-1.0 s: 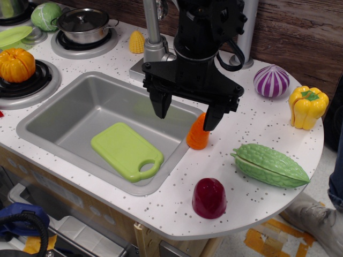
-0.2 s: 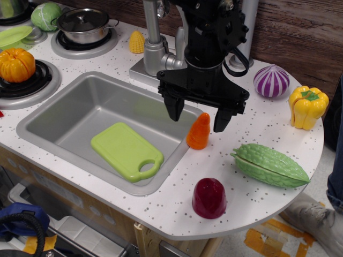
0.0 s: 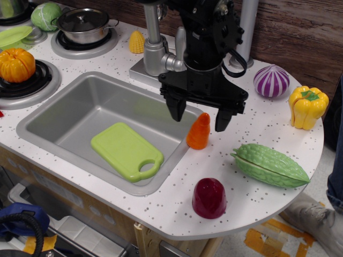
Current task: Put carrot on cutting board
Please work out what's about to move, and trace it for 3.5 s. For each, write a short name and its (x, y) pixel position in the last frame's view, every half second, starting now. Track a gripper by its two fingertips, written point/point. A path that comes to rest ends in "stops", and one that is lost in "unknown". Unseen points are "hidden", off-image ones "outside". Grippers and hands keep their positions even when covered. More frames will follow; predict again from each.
orange toy carrot: (199, 133) (199, 133) (199, 133) (192, 122) (174, 102) (144, 108) (140, 130) (138, 145)
black robot gripper: (178, 121)/(219, 131) (183, 124)/(222, 134) (189, 127)/(224, 137) (182, 119)/(206, 127) (164, 99)/(188, 109) (133, 105)/(156, 114) (131, 127)/(150, 136) (122, 132)/(147, 143)

